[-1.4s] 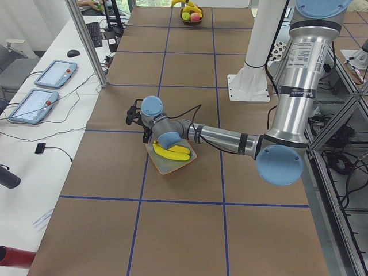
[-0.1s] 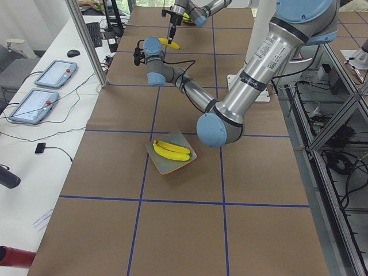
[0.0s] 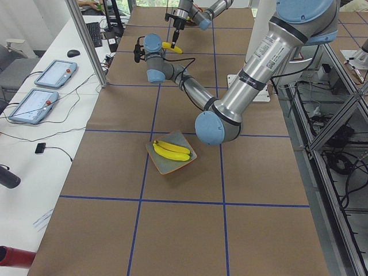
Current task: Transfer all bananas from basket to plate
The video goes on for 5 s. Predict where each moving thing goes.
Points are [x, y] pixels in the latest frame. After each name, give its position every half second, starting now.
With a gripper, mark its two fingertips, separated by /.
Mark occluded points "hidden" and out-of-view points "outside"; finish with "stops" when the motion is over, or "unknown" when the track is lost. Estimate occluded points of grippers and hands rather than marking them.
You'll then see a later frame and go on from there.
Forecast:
yellow banana: [171, 47] [171, 47] [172, 46] [172, 45] hidden hidden hidden hidden [160, 96] [161, 113] [167, 125]
robot's left gripper: [156, 72]/[157, 57] [159, 63]/[160, 48] [163, 58]/[163, 43] [167, 54]/[166, 39] [169, 52]/[168, 38] [170, 49]/[169, 41] [171, 49]/[170, 42] [164, 65]/[163, 59] [156, 98]/[156, 91] [151, 118]/[152, 112] [162, 128]/[163, 123]
robot's right gripper: [172, 49]/[172, 49] [177, 50]/[177, 50] [178, 49]/[178, 50] [180, 48]/[179, 49] [181, 47]/[180, 48] [181, 47]/[180, 48] [181, 42]/[181, 45] [181, 36]/[181, 38] [177, 37]/[178, 38] [175, 39]/[176, 39] [174, 40]/[176, 41]

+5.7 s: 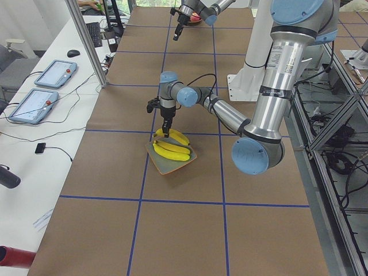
yellow banana: [173, 135] [175, 141] stops
robot's left gripper: [167, 137]/[168, 133] [168, 140]/[170, 136] [166, 141]/[171, 132] [164, 123]/[169, 113] [166, 112]/[170, 101] stops
robot's right gripper: [174, 41]/[176, 41] [174, 41]/[176, 41] [174, 40]/[176, 41] [175, 37]/[177, 37] [178, 27]/[179, 25] [184, 14]/[184, 10] [191, 9]/[190, 4] [195, 11]/[194, 7] [195, 12]/[195, 8] [195, 12]/[194, 9] [191, 8]/[191, 6]

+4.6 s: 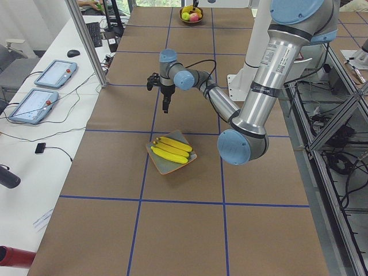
large curved yellow banana: [192, 10] [187, 4] [180, 6] [171, 11] [162, 17] [162, 34] [164, 49] [167, 55] [169, 59] stops
robot's left gripper: [166, 113]/[169, 102] [166, 113]/[169, 102] [166, 111]/[169, 100] [163, 106]/[166, 94] [158, 102]/[161, 89] [156, 90]/[160, 77] [158, 80]/[162, 67] [163, 73]/[169, 60] [171, 71]/[177, 57] [176, 68]/[182, 55] [177, 66]/[183, 53]
robot's right gripper: [194, 11]/[194, 9] [190, 7]/[190, 5] [183, 1]/outside [171, 5]/[171, 4] [164, 17]/[165, 17] [161, 35]/[162, 35] [166, 50]/[167, 50] [171, 57]/[172, 57] stops

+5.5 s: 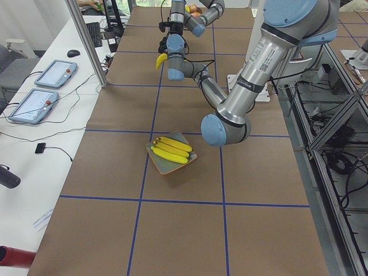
large curved yellow banana: [171, 58] [169, 61] [167, 64] [165, 67] [158, 84] [152, 102] [152, 126] [154, 141] [156, 150] [159, 154] [161, 159]
robot's left gripper: [177, 66]/[183, 54] [178, 64]/[182, 55] [179, 62]/[182, 57] [174, 70]/[176, 65] [161, 88]/[164, 83] [161, 107]/[164, 103] [161, 132]/[165, 129] [163, 150]/[167, 147] [167, 157]/[171, 155] [171, 163]/[176, 161] [172, 166]/[176, 163]
robot's right gripper: [174, 57]/[175, 58] [174, 57]/[175, 58] [174, 54]/[175, 56] [174, 43]/[176, 47] [172, 41]/[174, 44] stops

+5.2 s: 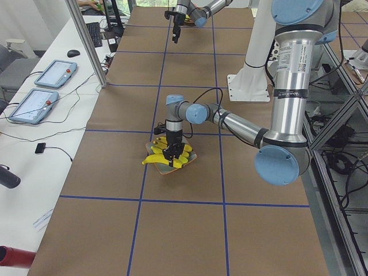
robot's left gripper: [171, 167]/[176, 164] [165, 163]/[177, 158] [161, 148]/[172, 141] [153, 143]/[163, 132] [148, 149]/[156, 134] [146, 157]/[153, 141] [144, 173]/[151, 156] [146, 178]/[152, 160] [147, 175]/[153, 157] stops
robot's right gripper: [174, 41]/[175, 44] [174, 41]/[176, 44] [172, 37]/[174, 39] [170, 25]/[172, 27] [166, 16]/[167, 15] [169, 9]/[170, 5] [174, 6]/[174, 1] [177, 5]/[176, 1] stops

